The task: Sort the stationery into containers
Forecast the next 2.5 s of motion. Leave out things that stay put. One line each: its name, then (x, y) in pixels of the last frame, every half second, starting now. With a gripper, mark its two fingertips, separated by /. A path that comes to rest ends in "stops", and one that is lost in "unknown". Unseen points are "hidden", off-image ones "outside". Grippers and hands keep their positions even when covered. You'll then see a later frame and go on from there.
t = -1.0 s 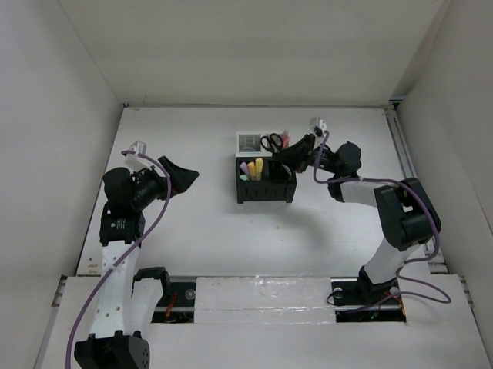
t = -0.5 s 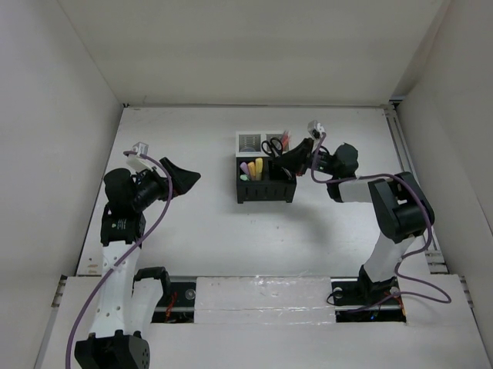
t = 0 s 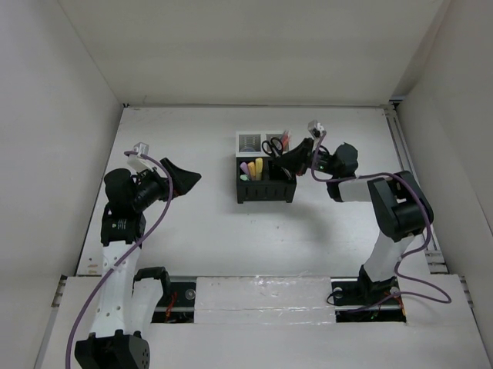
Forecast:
black-handled scissors: (277, 156) (278, 163) (278, 170) stops
robot's left gripper: (181, 180)/(199, 174) (181, 179)/(200, 174) (182, 179)/(200, 174) (171, 181)/(191, 171) (125, 172)/(150, 153) (105, 197)/(130, 174)
robot's right gripper: (274, 160)/(274, 160) (275, 164)/(275, 162) (277, 170)/(279, 163) (289, 152)/(300, 129) (342, 160)/(372, 153) (399, 197)/(432, 194)

